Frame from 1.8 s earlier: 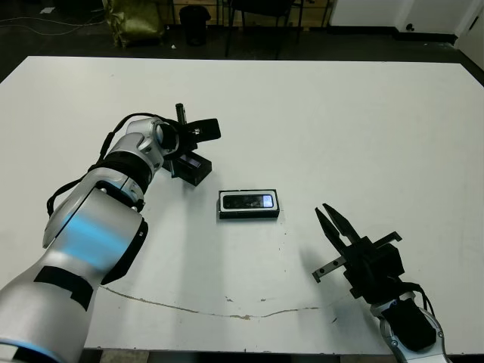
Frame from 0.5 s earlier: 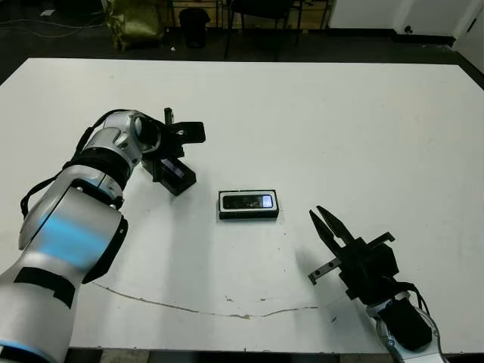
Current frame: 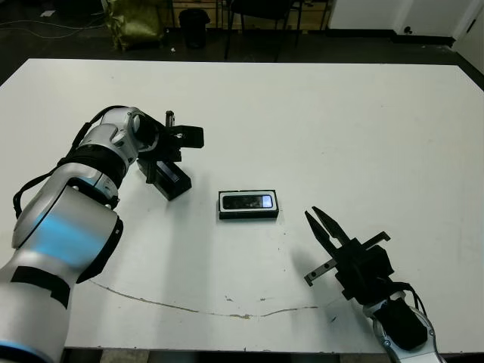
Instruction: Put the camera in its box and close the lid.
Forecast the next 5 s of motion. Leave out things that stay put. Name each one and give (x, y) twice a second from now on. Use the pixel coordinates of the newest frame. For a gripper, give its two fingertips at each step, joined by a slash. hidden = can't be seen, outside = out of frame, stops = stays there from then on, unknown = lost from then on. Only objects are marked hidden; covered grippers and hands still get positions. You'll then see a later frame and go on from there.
black box lid: (163, 173) (136, 196) (136, 196) (136, 196) (136, 196) (136, 196) (135, 197) (129, 201) (124, 204) stops
left gripper: (177, 157)/(174, 162) (180, 171)/(178, 176) (187, 168)/(186, 175) (190, 145)/(192, 151) (183, 164)/(184, 171) (184, 182)/(183, 188) (180, 192)/(178, 198) (168, 200)/(166, 206) (161, 212)/(158, 218) (159, 225)/(156, 232) (197, 201)/(196, 208)
right gripper: (305, 211)/(312, 206) (302, 209)/(310, 205) (300, 210)/(307, 205) (297, 212)/(304, 208) (296, 213)/(302, 209) (296, 214)/(302, 209) (296, 215)/(302, 210) (295, 215)/(302, 211) stops

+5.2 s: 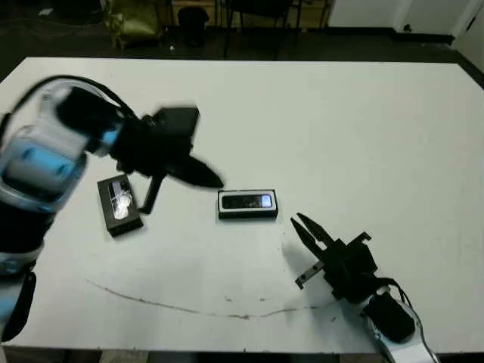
left gripper: (222, 181)/(223, 188) (191, 156)/(198, 158) (151, 173)/(190, 172) (117, 188)/(181, 183) (105, 190)/(166, 183) (93, 193)/(150, 182) (88, 196)/(138, 185) (95, 198)/(135, 188) (97, 194)/(135, 183) (70, 190)/(108, 171) (107, 159)/(117, 157)
right gripper: (290, 218)/(297, 213) (290, 216)/(296, 212) (288, 219)/(294, 215) (286, 222)/(292, 217) stops

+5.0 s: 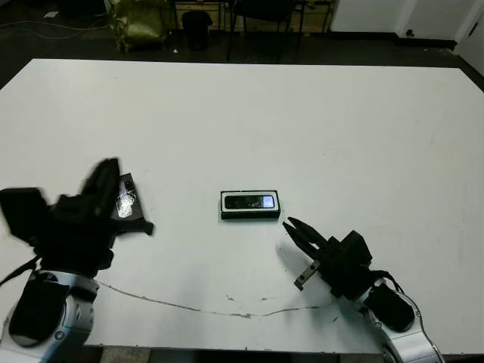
black box lid: (122, 204) (122, 204) (122, 204) (122, 204) (117, 205) (106, 206) (100, 204) stops
left gripper: (107, 159)/(117, 157) (175, 170)/(183, 171) (178, 183)/(185, 183) (164, 196)/(171, 195) (146, 210)/(153, 208) (124, 220)/(131, 219) (108, 224)/(115, 222) (162, 226)/(168, 228) (127, 197)/(136, 199) (70, 178)/(96, 182) (70, 188)/(122, 199)
right gripper: (283, 222)/(288, 217) (284, 225)/(289, 220) (285, 226)/(290, 221) (285, 226)/(291, 221) (286, 226)/(291, 221) (285, 226)/(291, 221) (286, 227)/(291, 222) (285, 227)/(291, 223) (285, 228)/(290, 223) stops

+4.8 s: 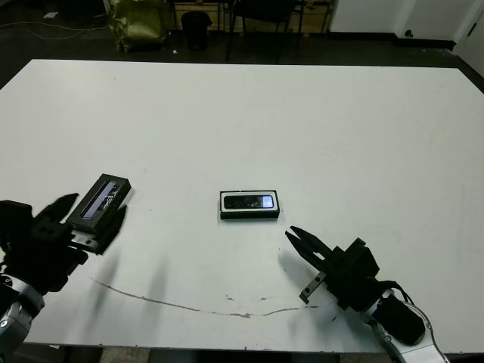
black box lid: (98, 204) (98, 204) (98, 204) (98, 204) (98, 204) (98, 204) (98, 204) (98, 204) (98, 204) (96, 205) (109, 208)
left gripper: (79, 194)/(126, 204) (57, 180)/(116, 192) (41, 172)/(109, 185) (50, 183)/(114, 195) (51, 186)/(111, 199) (61, 192)/(114, 206) (65, 199)/(117, 211) (73, 202)/(121, 216) (75, 203)/(119, 217) (68, 206)/(108, 214) (83, 213)/(120, 222)

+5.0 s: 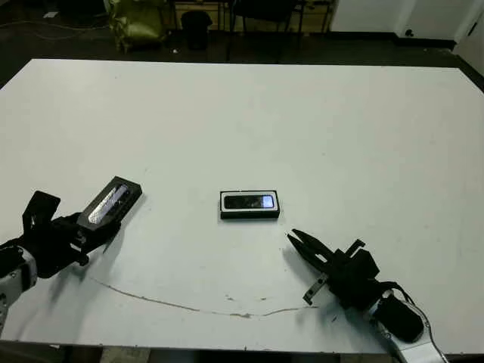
black box lid: (109, 208) (128, 194) (167, 107) (212, 134) (256, 160) (259, 168) (256, 178) (254, 187) (256, 189) (257, 189) (263, 183)
left gripper: (83, 213)/(120, 222) (101, 193)/(136, 210) (136, 108)/(169, 138) (185, 126)/(207, 159) (234, 143)/(244, 180) (240, 150)/(246, 186) (239, 158)/(244, 194) (238, 165)/(242, 202) (239, 168)/(244, 204) (239, 170)/(245, 204) (241, 167)/(250, 198)

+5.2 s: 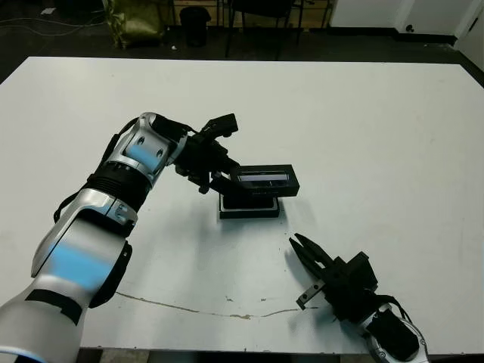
black box lid: (265, 181) (262, 185) (261, 188) (257, 197) (256, 199) (253, 200) (251, 200) (250, 200) (248, 199) (228, 188) (230, 186)
left gripper: (241, 166)/(251, 196) (240, 166)/(248, 199) (241, 169)/(247, 202) (237, 179)/(243, 209) (237, 181)/(242, 211) (235, 181)/(239, 212) (232, 182)/(237, 213) (230, 182)/(235, 214) (228, 182)/(232, 215) (209, 185)/(214, 220) (211, 184)/(217, 218)

